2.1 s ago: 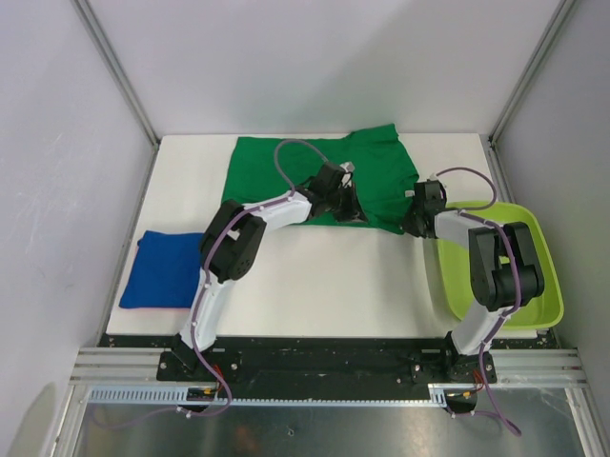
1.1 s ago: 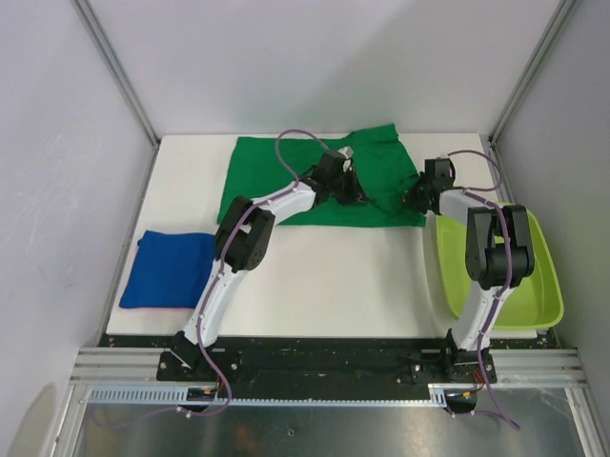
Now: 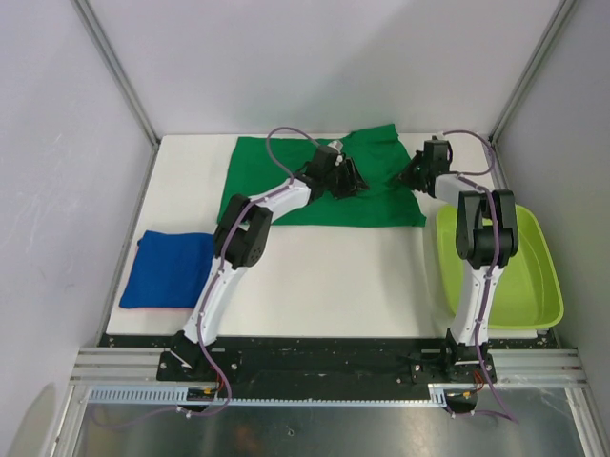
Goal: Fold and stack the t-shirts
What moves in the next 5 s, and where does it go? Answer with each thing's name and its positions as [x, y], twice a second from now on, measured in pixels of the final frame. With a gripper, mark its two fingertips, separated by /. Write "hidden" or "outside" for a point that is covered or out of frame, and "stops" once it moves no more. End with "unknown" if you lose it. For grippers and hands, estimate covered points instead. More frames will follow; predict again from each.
robot's left gripper: [356, 193]/[368, 188] [342, 199]/[353, 196] [314, 193]/[325, 189] [292, 205]/[303, 200] [291, 204]/[301, 200] [291, 204]/[300, 199] [288, 204]/[298, 199] [273, 203]/[283, 197] [243, 213]/[251, 208] [241, 216]/[247, 212] [233, 219]/[237, 216]
robot's right gripper: [398, 177]/[398, 178] [391, 166]/[402, 173] [361, 166]/[370, 169] [362, 181]/[370, 183] [362, 183]/[364, 184] [361, 181]/[361, 181] [350, 176]/[350, 176] [358, 177]/[371, 179] [393, 201]/[403, 206] [390, 208]/[399, 212] [389, 215]/[398, 219]

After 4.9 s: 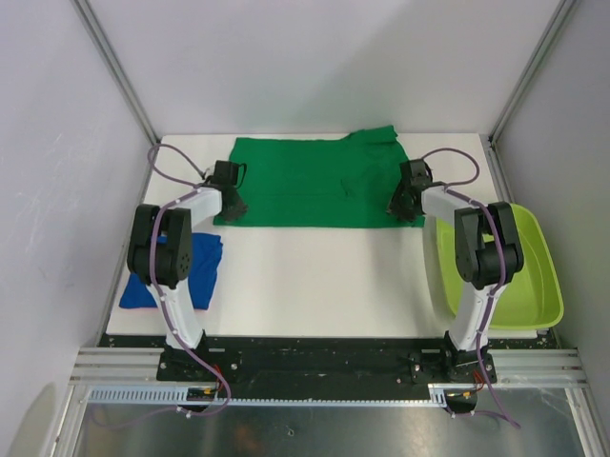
green t-shirt: [320, 182] [315, 189] [311, 195] [311, 195] [311, 195] [311, 195] [310, 196] [310, 197] [310, 197] [311, 198] [313, 202]
robot's left gripper: [235, 218]/[239, 215] [221, 228]/[227, 224] [214, 232]/[219, 229] [214, 232]/[219, 229] [214, 232]/[219, 229] [213, 233]/[219, 229] [213, 233]/[218, 230] [212, 234]/[221, 229] [223, 208]/[233, 203] [227, 229]/[237, 225] [228, 238]/[238, 234]
robot's right gripper: [389, 214]/[398, 218] [384, 225]/[393, 229] [389, 235]/[402, 240] [406, 247]/[416, 251] [406, 246]/[412, 248] [413, 243]/[413, 243] [414, 240]/[427, 244] [395, 218]/[406, 224] [366, 203]/[375, 208] [364, 225]/[373, 229] [378, 235]/[386, 240]

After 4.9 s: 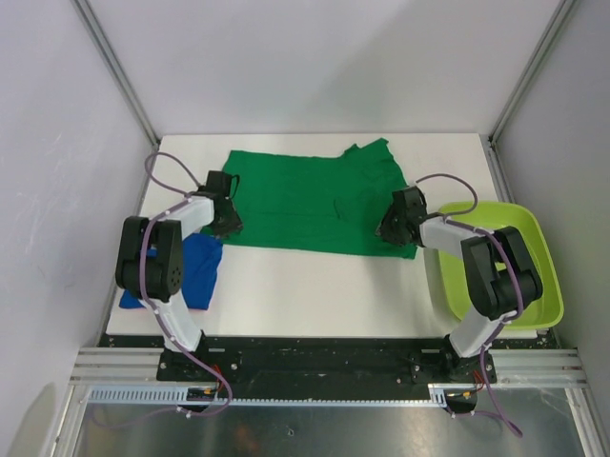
robot's left gripper: [228, 237]/[238, 232] [230, 245]/[240, 241] [240, 162]/[251, 159] [227, 164]/[237, 160] [225, 167]/[234, 162] [223, 165]/[230, 158] [227, 162]/[231, 158] stops
robot's right gripper: [377, 234]/[385, 238] [386, 239]/[395, 244] [380, 176]/[390, 181] [378, 171]/[388, 175] [382, 171]/[391, 176] [383, 167]/[392, 172] [386, 166]/[394, 171] [387, 159]/[395, 164] [390, 155]/[397, 160] [389, 157]/[391, 159] [390, 158]/[390, 158]

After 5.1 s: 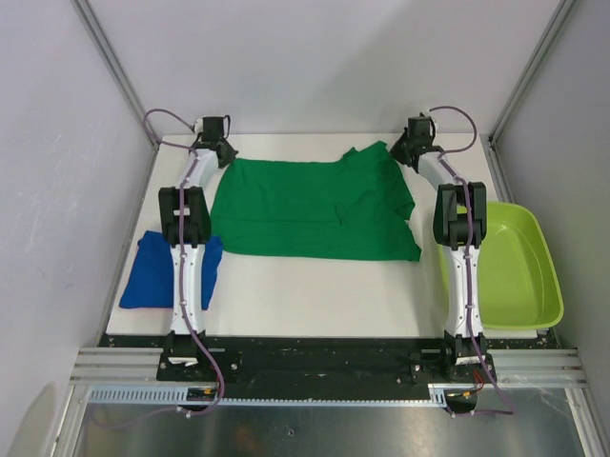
green t-shirt: [316, 207] [315, 206] [314, 208] [314, 215] [314, 219] [314, 221] [314, 209] [313, 211] [313, 216] [314, 221] [314, 221]
robot's left gripper: [230, 160]/[230, 160] [224, 160]/[224, 160] [221, 158]/[221, 158] [216, 178]/[216, 178] [213, 192]/[213, 192] [211, 192]/[211, 192] [213, 159]/[213, 159] [216, 159]/[216, 159] [215, 187]/[215, 187] [212, 188]/[212, 188] [213, 199]/[213, 199]
robot's right gripper: [391, 155]/[391, 155] [394, 146]/[394, 146] [397, 157]/[397, 157] [394, 172]/[394, 172] [392, 185]/[392, 185] [396, 191]/[396, 191] [397, 145]/[397, 145] [399, 154]/[399, 154] [395, 185]/[395, 185] [397, 183]/[397, 183] [394, 201]/[394, 201]

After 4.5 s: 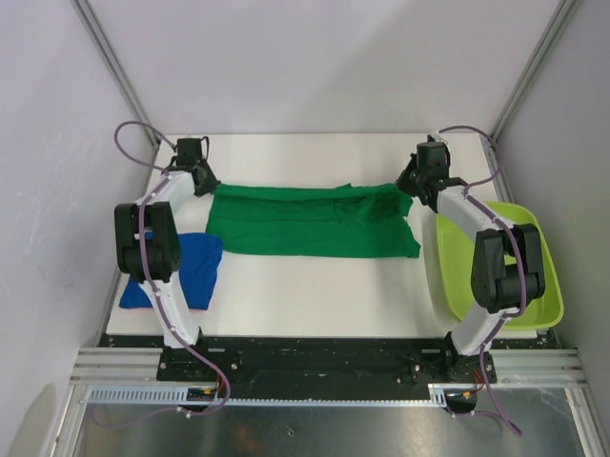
robot's left gripper: [212, 189]/[212, 189] [213, 199]/[213, 199] [211, 202]/[211, 202] [200, 204]/[213, 197] [212, 198]/[223, 192] [214, 196]/[225, 190] [218, 196]/[228, 190] [223, 197]/[230, 193] [224, 195]/[230, 192] [224, 201]/[230, 198] [229, 200]/[236, 196]
robot's right gripper: [397, 184]/[397, 184] [393, 202]/[393, 202] [395, 206]/[395, 206] [389, 204]/[398, 209] [360, 176]/[370, 180] [348, 178]/[358, 181] [350, 186]/[352, 187] [353, 191]/[353, 191] [354, 196]/[354, 196] [348, 217]/[348, 217] [343, 219]/[345, 220]

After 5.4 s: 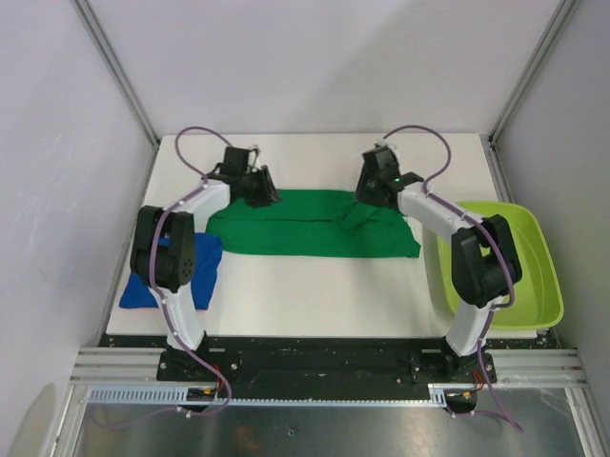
robot's left gripper: [273, 203]/[281, 200] [329, 218]/[338, 217] [341, 224]/[350, 223] [346, 223]/[347, 223] [346, 223]/[346, 223] [346, 222]/[346, 222] [346, 222]/[346, 222] [345, 221]/[345, 221] [342, 221]/[342, 221] [331, 210]/[331, 210] [330, 210]/[330, 210]
robot's right gripper: [357, 197]/[366, 200] [386, 186]/[394, 189] [383, 184]/[391, 187] [378, 188]/[387, 190] [376, 190]/[385, 192] [374, 189]/[384, 193] [375, 182]/[386, 187] [373, 186]/[384, 191] [379, 194]/[379, 194] [383, 198]/[383, 198] [379, 227]/[379, 227]

